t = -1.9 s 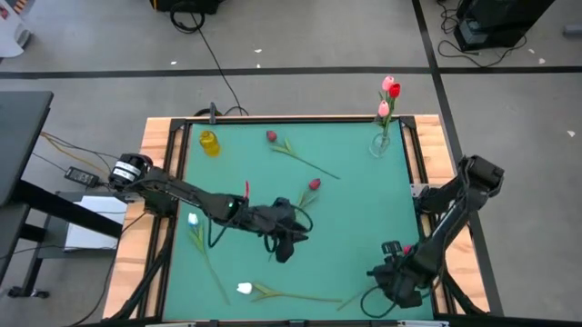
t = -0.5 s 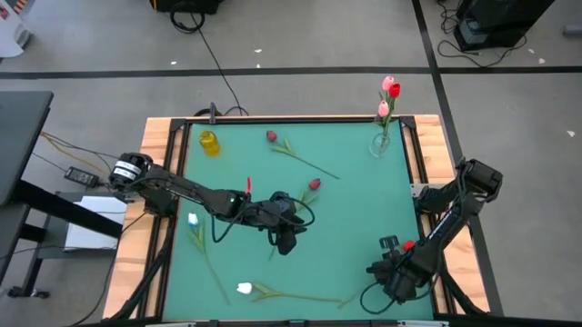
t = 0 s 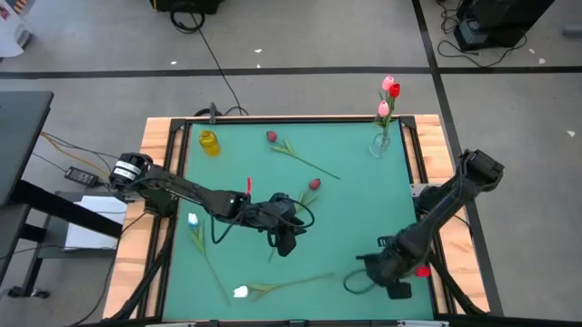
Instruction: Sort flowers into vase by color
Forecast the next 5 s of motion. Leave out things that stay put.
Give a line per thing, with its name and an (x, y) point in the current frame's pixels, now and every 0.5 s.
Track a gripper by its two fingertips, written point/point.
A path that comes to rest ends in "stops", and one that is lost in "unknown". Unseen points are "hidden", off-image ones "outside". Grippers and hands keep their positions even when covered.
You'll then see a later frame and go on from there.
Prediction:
red tulip: (384, 272) (357, 269) (342, 262) (334, 252) (329, 246) (322, 241) (323, 193) (326, 154) (326, 140) (353, 129) (380, 118)
robot's left gripper: (304, 223)/(306, 230) (313, 238)/(312, 247) (317, 232)/(315, 248) (315, 231)/(313, 243) (312, 232)/(312, 233) (308, 237)/(308, 237) (322, 211)/(322, 212) (326, 154)/(326, 155) (327, 158)/(327, 158) (328, 159)/(328, 159) (316, 151)/(320, 158)
robot's right gripper: (391, 278)/(391, 277) (355, 271)/(355, 271) (329, 254)/(330, 254) (323, 245)/(324, 246) (319, 241)/(320, 241) (314, 221)/(312, 220) (325, 153)/(323, 144) (352, 135)/(354, 125) (324, 159)/(325, 145) (320, 145)/(320, 144) (352, 125)/(353, 125)

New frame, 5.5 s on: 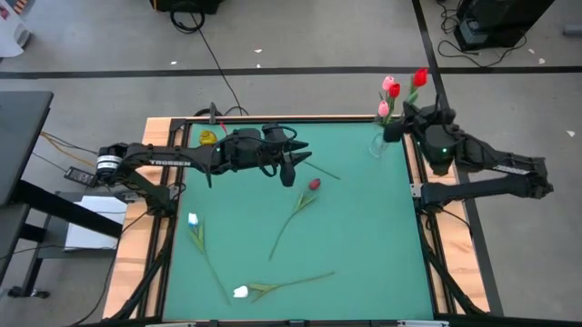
red tulip: (406, 107) (406, 106) (398, 109) (389, 124) (376, 145) (338, 160) (321, 180) (321, 180) (321, 181) (316, 178) (308, 170)
clear glass vase with tulips: (382, 133) (382, 133) (382, 133) (380, 135) (369, 143) (347, 156) (335, 163) stops
robot's left gripper: (308, 145)/(311, 153) (307, 143)/(310, 151) (307, 144)/(310, 152) (299, 149)/(304, 155) (294, 182)/(298, 189) (300, 180)/(304, 187) (293, 182)/(298, 189) (276, 192)/(281, 198) stops
robot's right gripper: (404, 103)/(404, 103) (402, 100)/(403, 100) (393, 105)/(394, 105) (381, 131)/(388, 132) (378, 154)/(386, 156) (391, 131)/(398, 133) (355, 154)/(359, 146) (338, 168)/(335, 158) (338, 171)/(331, 156) (335, 167)/(332, 159) (332, 167)/(330, 160)

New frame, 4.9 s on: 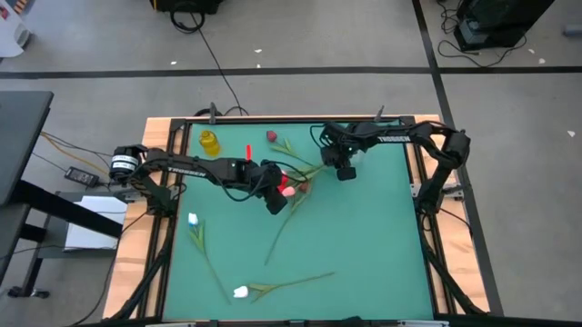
red tulip: (310, 174) (302, 155) (317, 128) (339, 100) (367, 109) (375, 109) (377, 110) stops
clear glass vase with tulips: (336, 162) (326, 153) (331, 138) (340, 121) (365, 125) (370, 124) (372, 126) stops
dark purple tulip: (286, 221) (284, 210) stops
robot's left gripper: (274, 188)/(279, 194) (266, 189)/(272, 194) (256, 162)/(262, 167) (250, 154)/(256, 158) (249, 149)/(256, 154) (249, 149)/(256, 154) (249, 149)/(256, 154) (248, 146)/(255, 151) (249, 146)/(255, 151) (274, 173)/(280, 177) (281, 193)/(288, 196)
robot's right gripper: (332, 167)/(331, 160) (328, 157)/(327, 151) (322, 142)/(322, 136) (340, 126)/(342, 121) (363, 130)/(367, 126) (368, 130)/(373, 126) (368, 130)/(377, 126) (369, 135)/(379, 131) (373, 140)/(385, 138) (367, 154)/(377, 154) (356, 170)/(364, 169)

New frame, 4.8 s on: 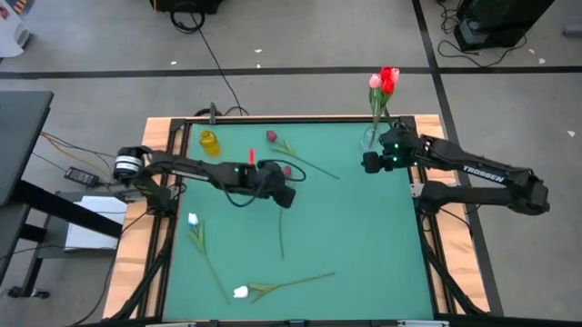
dark purple tulip: (284, 208) (284, 208) (281, 208) (278, 209) (263, 167) (215, 124) (199, 106) (190, 94) (191, 99) (196, 109) (190, 115)
robot's left gripper: (279, 187)/(286, 191) (278, 198)/(287, 201) (281, 201)/(285, 202) (283, 201)/(283, 201) (264, 159)/(265, 159) (214, 117)/(214, 117) (194, 97)/(195, 97) (187, 88)/(187, 88) (189, 91)/(189, 91) (193, 109)/(201, 110) (179, 122)/(193, 125)
robot's right gripper: (361, 164)/(370, 164) (349, 176)/(356, 174) (343, 187)/(348, 183) (326, 197)/(331, 193) (326, 203)/(330, 199) (324, 192)/(329, 187) (321, 177)/(326, 173) (321, 171)/(326, 168) (315, 175)/(320, 171) (314, 179)/(319, 173) (301, 171)/(305, 163)

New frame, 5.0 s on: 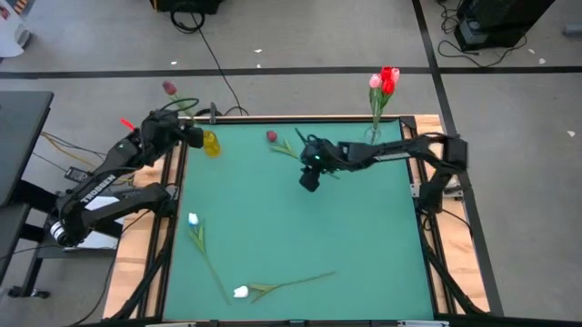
dark purple tulip: (299, 156) (299, 156) (302, 159) (302, 159) (302, 159) (282, 144) (266, 124) (260, 123) (261, 121) (260, 121) (253, 121)
robot's left gripper: (179, 122)/(193, 125) (184, 132)/(197, 135) (185, 128)/(198, 132) (183, 129)/(196, 133) (190, 137)/(201, 140) (204, 138)/(212, 143) (222, 120)/(226, 125) (244, 110)/(248, 118) (260, 120)/(262, 128) (261, 118)/(262, 121) (254, 123)/(255, 124)
robot's right gripper: (301, 171)/(305, 163) (302, 161)/(305, 156) (304, 163)/(307, 158) (303, 168)/(306, 164) (306, 168)/(306, 168) (286, 155)/(286, 155) (271, 130)/(271, 130) (264, 139)/(264, 139) (265, 134)/(265, 134) (265, 135)/(265, 135) (270, 139)/(274, 134)

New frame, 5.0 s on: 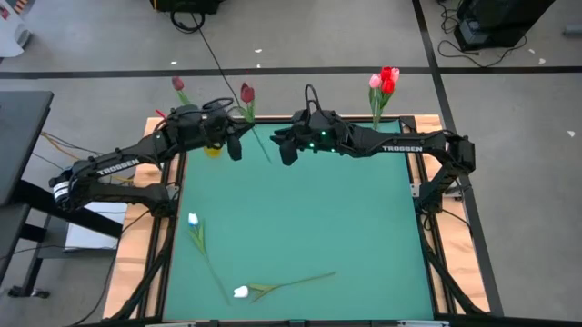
dark purple tulip: (253, 121) (216, 107) (188, 98) (195, 105) (203, 113) (210, 115) stops
robot's left gripper: (254, 123)/(255, 124) (217, 109)/(218, 109) (186, 97)/(187, 97) (189, 105)/(190, 106) (187, 119)/(198, 120) (174, 142)/(186, 145) (197, 198)/(207, 199) (214, 227)/(225, 226) (213, 236)/(224, 236) (197, 244)/(208, 245) (199, 241)/(208, 242)
robot's right gripper: (270, 139)/(274, 134) (272, 143)/(276, 138) (272, 143)/(276, 138) (273, 142)/(277, 137) (276, 160)/(279, 154) (282, 188)/(284, 181) (291, 204)/(294, 196) (293, 210)/(295, 202) (295, 212)/(297, 204) stops

